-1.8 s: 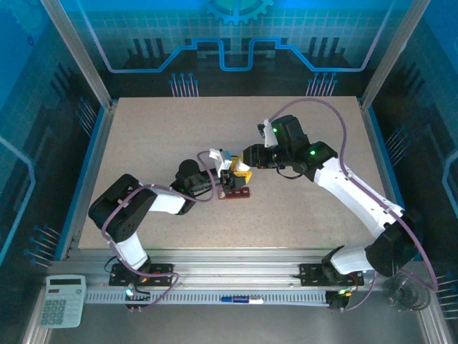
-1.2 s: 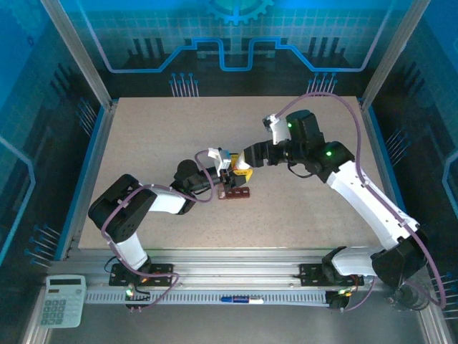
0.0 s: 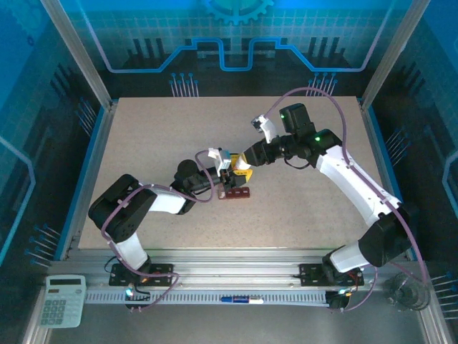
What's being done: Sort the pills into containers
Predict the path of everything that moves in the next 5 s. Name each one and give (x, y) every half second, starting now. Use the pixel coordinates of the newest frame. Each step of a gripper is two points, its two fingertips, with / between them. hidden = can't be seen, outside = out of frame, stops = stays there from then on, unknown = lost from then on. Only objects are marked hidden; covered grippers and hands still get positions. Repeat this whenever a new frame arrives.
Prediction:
robot's right gripper: (244, 157)/(250, 152) (245, 158)/(252, 157) (244, 154)/(259, 155) (246, 148)/(261, 140) (244, 156)/(257, 148) (243, 156)/(251, 151) (243, 157)/(251, 154) (242, 158)/(255, 157) (244, 150)/(259, 143) (244, 157)/(256, 148) (244, 157)/(254, 150)

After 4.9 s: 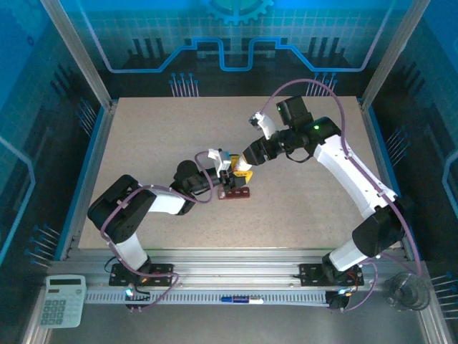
robot's right gripper: (244, 157)/(254, 150) (243, 158)/(250, 152) (245, 158)/(252, 156) (243, 156)/(255, 156) (246, 142)/(262, 136) (243, 155)/(256, 145) (243, 157)/(253, 149) (243, 158)/(249, 154) (244, 155)/(251, 155) (242, 148)/(258, 147) (245, 155)/(258, 146)

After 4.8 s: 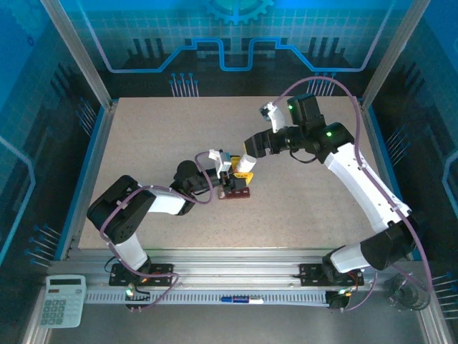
robot's right gripper: (245, 147)/(259, 141) (246, 163)/(258, 152) (245, 164)/(256, 155) (246, 161)/(251, 157) (244, 162)/(251, 160) (241, 160)/(257, 157) (243, 156)/(256, 146) (242, 159)/(253, 151) (243, 159)/(250, 153) (246, 161)/(252, 159) (242, 156)/(257, 154)

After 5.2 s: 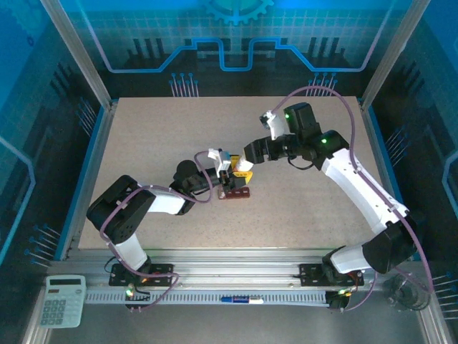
robot's right gripper: (245, 153)/(260, 148) (246, 158)/(257, 148) (246, 160)/(254, 153) (245, 160)/(252, 155) (244, 159)/(250, 156) (245, 160)/(252, 159) (245, 156)/(258, 148) (243, 158)/(254, 148) (243, 160)/(251, 152) (243, 160)/(248, 155) (241, 160)/(248, 158)

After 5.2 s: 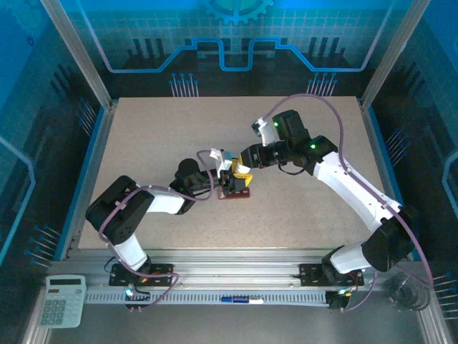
white pill bottle with orange label: (243, 168) (242, 167) (242, 166) (242, 166) (258, 174) (278, 195) (291, 214) (298, 216) stops
robot's left gripper: (248, 167)/(251, 176) (249, 165)/(252, 175) (249, 164)/(252, 174) (249, 164)/(252, 174) (243, 160)/(251, 183) (236, 163)/(246, 184) (230, 162)/(243, 182) (227, 160)/(241, 179) (227, 161)/(241, 180) (223, 159)/(239, 177) (215, 151)/(234, 165)
robot's right gripper: (241, 160)/(248, 158) (238, 163)/(250, 160) (239, 162)/(249, 159) (242, 161)/(250, 159) (259, 162)/(267, 162) (276, 183)/(285, 183) (288, 205)/(298, 204) (295, 207)/(305, 207) (291, 209)/(308, 209) (285, 195)/(304, 195) (258, 183)/(276, 181)

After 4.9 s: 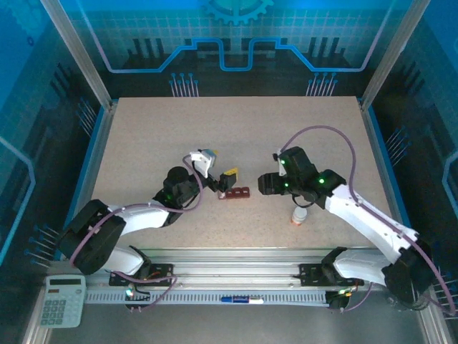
robot's left gripper: (216, 154)/(235, 169) (204, 145)/(225, 153) (207, 145)/(219, 149) (216, 153)/(216, 153) (221, 159)/(221, 159) (222, 172)/(222, 172) (223, 174)/(223, 174) (225, 177)/(225, 177) (223, 183)/(223, 183) (219, 169)/(219, 169) (218, 177)/(218, 177)
robot's right gripper: (262, 183)/(280, 181) (244, 184)/(261, 182) (239, 189)/(255, 185) (240, 192)/(256, 188) stops

